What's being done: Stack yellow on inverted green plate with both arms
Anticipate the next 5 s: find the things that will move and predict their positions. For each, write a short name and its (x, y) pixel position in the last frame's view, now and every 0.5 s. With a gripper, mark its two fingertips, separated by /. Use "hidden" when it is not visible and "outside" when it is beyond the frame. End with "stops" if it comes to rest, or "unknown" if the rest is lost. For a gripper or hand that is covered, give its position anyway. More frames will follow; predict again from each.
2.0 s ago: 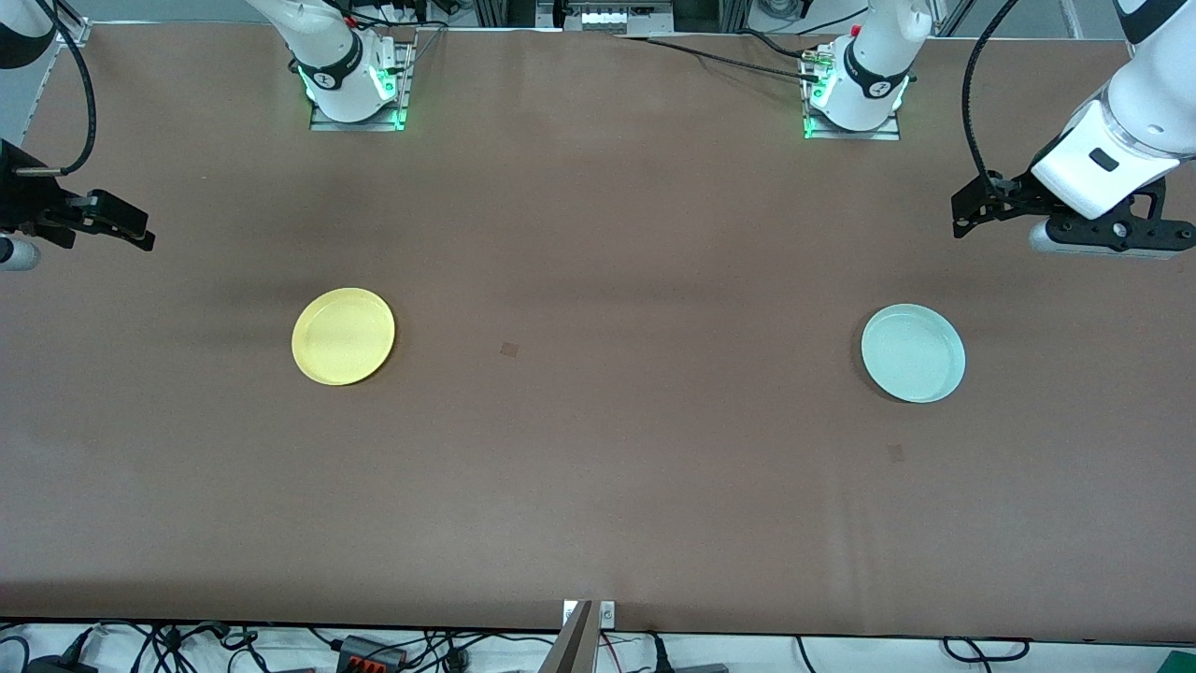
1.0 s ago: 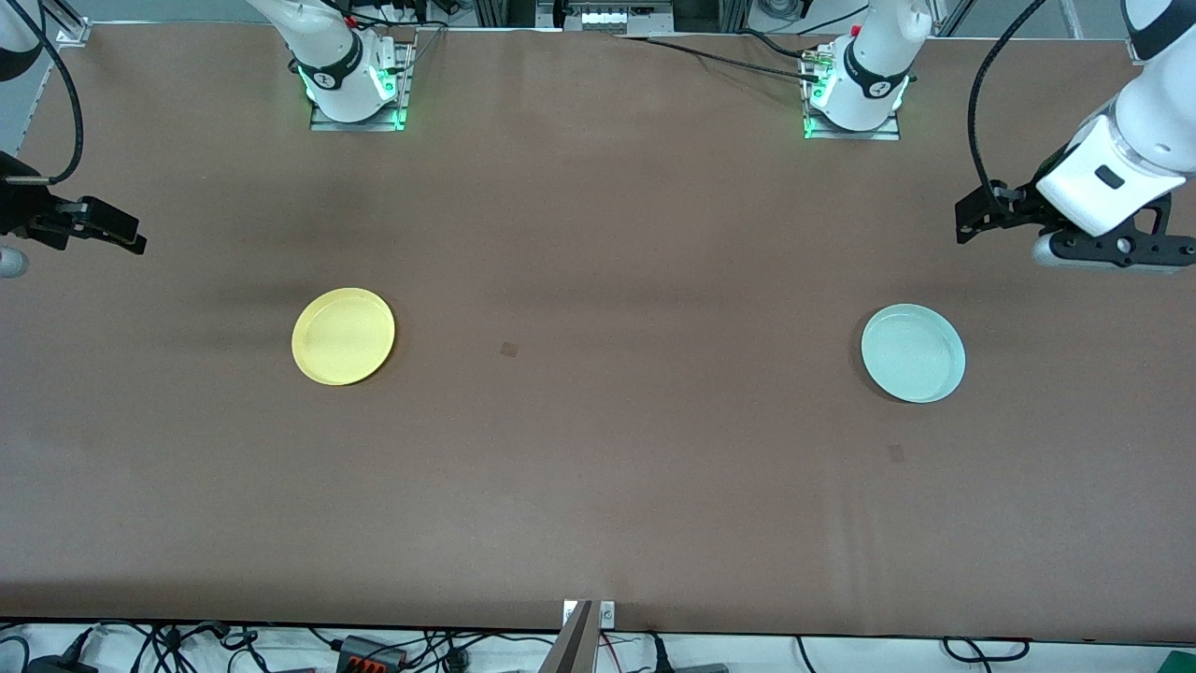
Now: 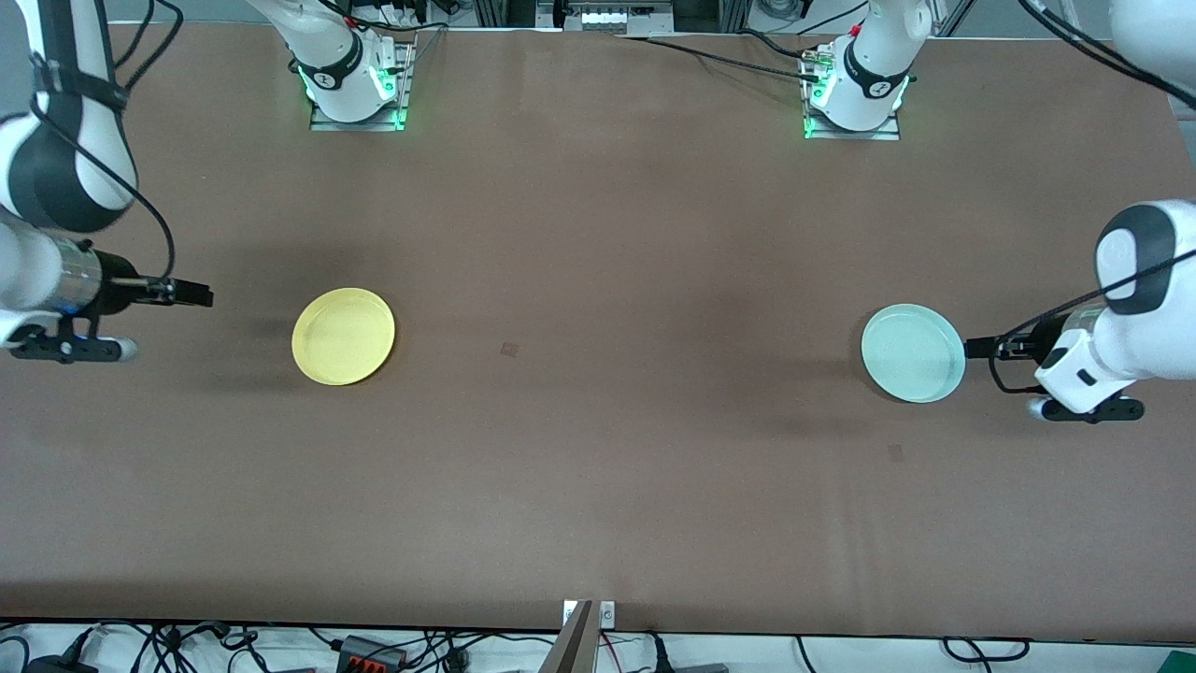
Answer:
yellow plate: (344, 336) (344, 336) (344, 336) (344, 336) (344, 336) (346, 340) (329, 351) (336, 357) (353, 354) (370, 350) (382, 348)
pale green plate: (914, 353) (914, 353) (914, 353) (914, 360) (919, 378) (932, 383) (850, 372) (773, 346) (736, 333) (700, 319) (671, 313)
robot's left gripper: (968, 349)/(1025, 348) (949, 352)/(993, 363) (946, 367)/(971, 378) (956, 376)/(957, 377) (966, 396)/(968, 397) (992, 405)/(994, 406) (914, 389)/(915, 390) (810, 347)/(812, 348) (730, 305)/(731, 304) (701, 289)/(706, 286) (620, 299)/(656, 289)
robot's right gripper: (146, 296)/(206, 299) (211, 317)/(260, 322) (247, 332)/(290, 340) (275, 332)/(306, 338) (289, 330)/(303, 332) (298, 329)/(299, 330) (279, 338)/(280, 338) (280, 348)/(281, 348) (321, 343)/(323, 343) stops

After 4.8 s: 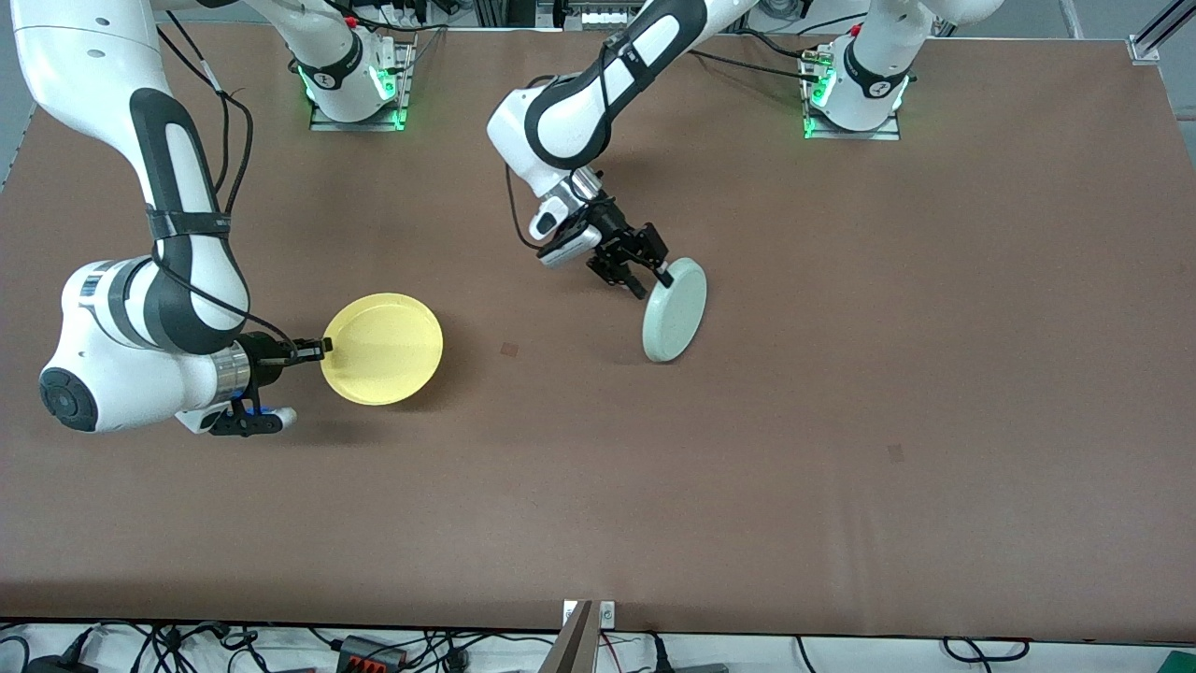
yellow plate: (381, 348) (383, 348) (430, 334) (502, 318) (606, 307) (652, 307) (660, 304) stops
robot's left gripper: (647, 296)/(671, 286) (601, 314)/(649, 303) (621, 331)/(676, 318) (714, 371)/(775, 367) (815, 361)/(881, 362) (844, 300)/(911, 301) (899, 256)/(972, 263) (927, 218)/(1000, 227) (936, 240)/(1007, 246) (955, 237)/(1028, 237) (988, 250)/(1063, 251)
robot's right gripper: (325, 344)/(326, 344) (325, 344)/(326, 344) (349, 339)/(350, 339) (452, 316)/(454, 316) (560, 303)/(561, 303) (602, 295)/(603, 295) (612, 291)/(613, 291) (590, 304)/(620, 307) (488, 337)/(542, 345) (355, 355)/(413, 370) (221, 365)/(282, 384)

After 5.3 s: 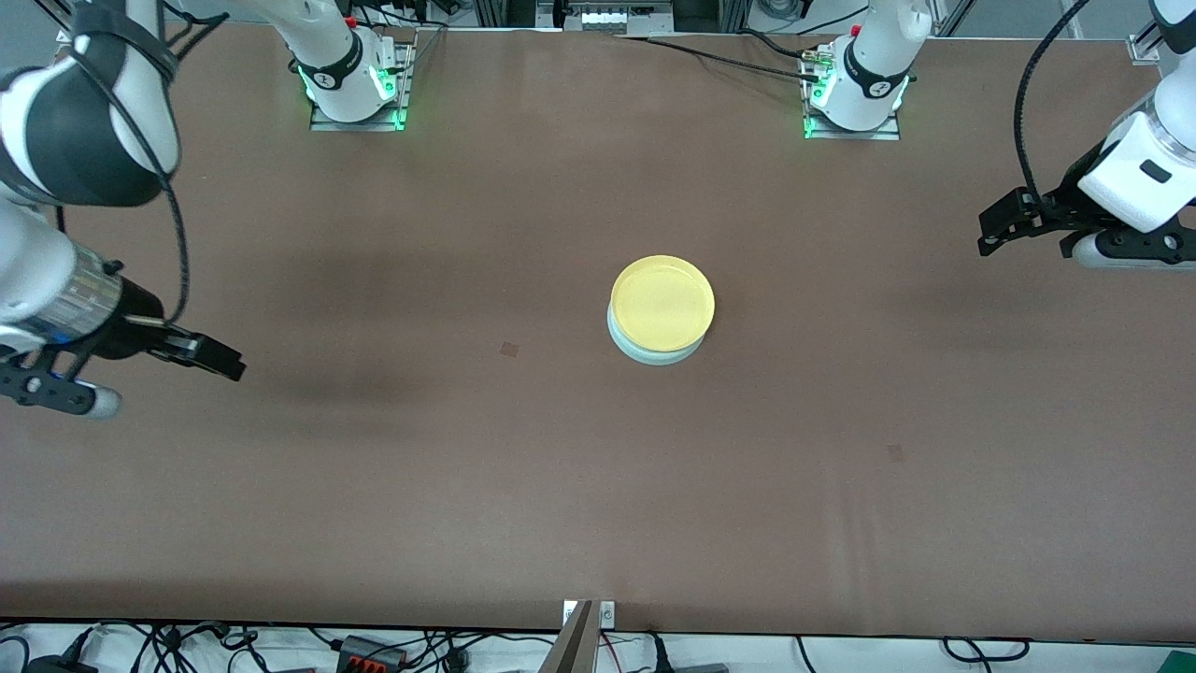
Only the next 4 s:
robot's right gripper: (171, 354)/(234, 372) (56, 319)/(124, 331) (34, 284)/(110, 292) (59, 268)/(131, 275) (59, 260)/(132, 265) (64, 255)/(136, 259) (73, 256)/(144, 260) (84, 247)/(156, 250) (83, 246)/(154, 250)

